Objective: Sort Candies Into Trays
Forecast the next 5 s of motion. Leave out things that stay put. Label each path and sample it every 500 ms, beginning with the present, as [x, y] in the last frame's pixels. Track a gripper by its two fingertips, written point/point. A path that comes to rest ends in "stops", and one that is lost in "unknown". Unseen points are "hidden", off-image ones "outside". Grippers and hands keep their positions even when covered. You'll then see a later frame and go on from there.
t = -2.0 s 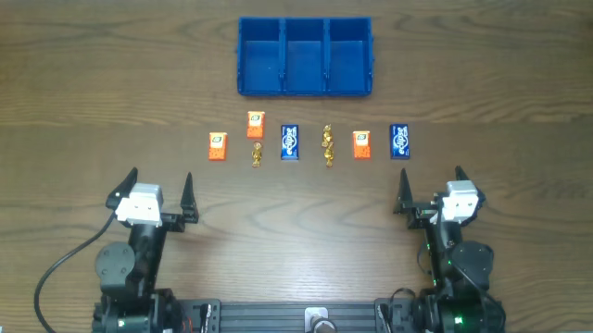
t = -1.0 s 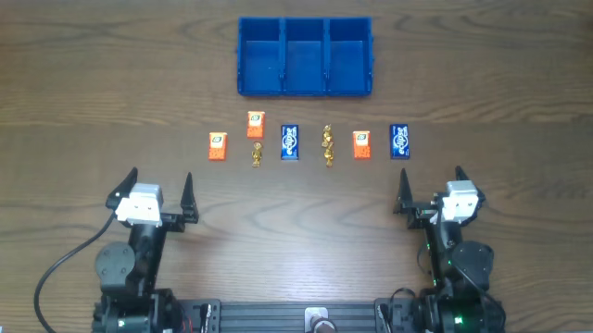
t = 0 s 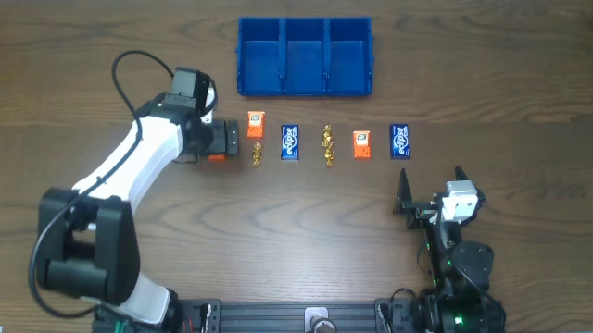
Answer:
orange Tic Tac box: [217, 146] [217, 146] hidden [260, 58] [260, 74] stops
robot's left gripper: [200, 134]/[241, 135] [213, 139]/[236, 140] [227, 102]/[241, 103] [256, 41]/[270, 41] [246, 46]/[286, 46] [242, 77]/[285, 76] [248, 127]/[281, 126] [250, 125]/[276, 123] [257, 123]/[269, 123] [258, 60]/[273, 59] [251, 49]/[265, 48]

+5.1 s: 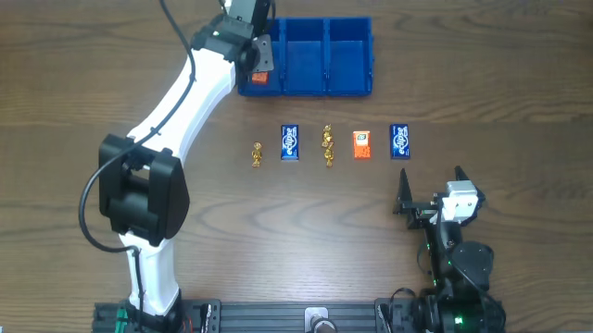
robot's left gripper: [252, 48]/[266, 47] [250, 49]/[278, 49] [334, 42]/[380, 46] [359, 130]/[394, 131] [353, 147]/[384, 147] [364, 145]/[378, 145] [289, 16]/[307, 14] [263, 44]/[278, 43] [256, 48]/[270, 48] [248, 54]/[286, 55] [182, 18]/[242, 17]

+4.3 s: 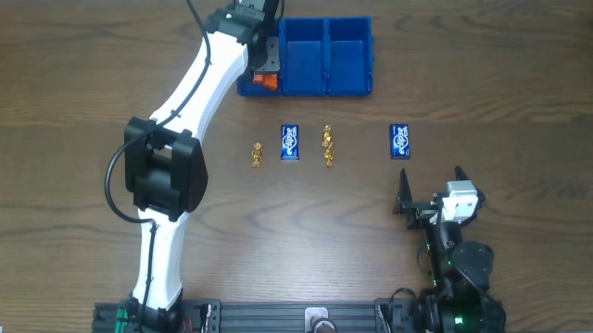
robot's left gripper: [258, 55]/[274, 56] [238, 7]/[288, 7] [105, 107]/[165, 101] [142, 161]/[192, 166] [148, 164]/[198, 171] stops
robot's right gripper: [405, 170]/[455, 167] [405, 170]/[455, 167] [405, 170]/[455, 167] [405, 170]/[455, 167] [405, 170]/[455, 167] [405, 170]/[455, 166] [405, 122]/[457, 122] [384, 142]/[426, 145] [383, 144]/[424, 147] [381, 149]/[418, 149] [394, 150]/[406, 150]

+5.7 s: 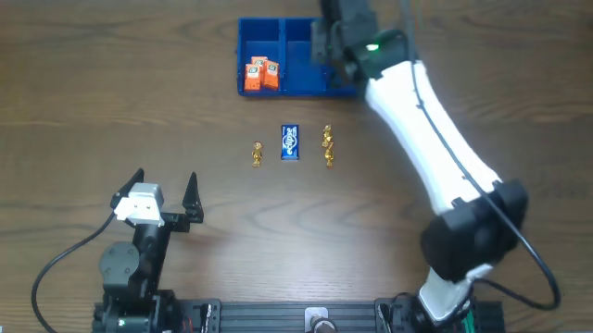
robot's right gripper: [325, 33]/[341, 33] [305, 53]/[319, 52] [299, 56]/[313, 55] [285, 55]/[328, 53] [280, 69]/[332, 67] [276, 140]/[318, 140] [272, 148]/[313, 147] [275, 151]/[307, 152] [284, 151]/[297, 151] [292, 53]/[309, 54] [296, 52]/[310, 52]

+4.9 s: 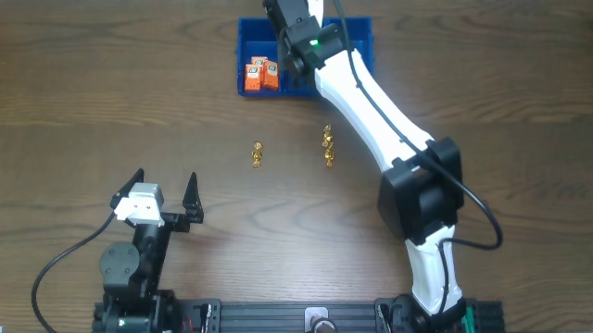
robot's right gripper: [297, 46]/[312, 46] [302, 55]/[317, 55] [290, 57]/[332, 57] [239, 91]/[291, 83] [245, 158]/[286, 155] [238, 151]/[279, 150] [244, 156]/[277, 155] [256, 155]/[262, 155] [294, 92]/[300, 92] [352, 27]/[358, 28] [328, 19]/[373, 23]

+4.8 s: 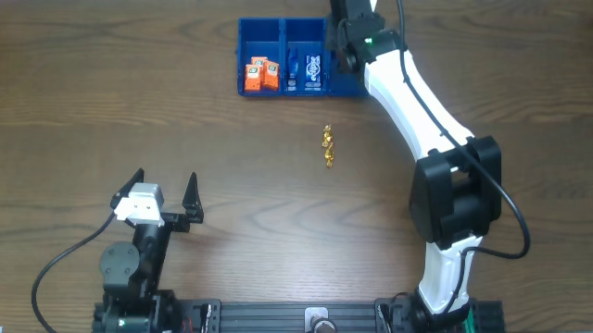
gold-wrapped candy: [329, 154] [329, 154] hidden hidden hidden hidden hidden hidden hidden [346, 75] [346, 75]
robot's right gripper: [337, 20]/[364, 23] [331, 30]/[380, 32] [311, 147]/[355, 147] [311, 154]/[352, 156] [316, 155]/[349, 158] [328, 156]/[334, 156] [344, 82]/[351, 83] [345, 57]/[363, 58] [304, 92]/[352, 89] [311, 138]/[351, 141] [315, 131]/[345, 136]

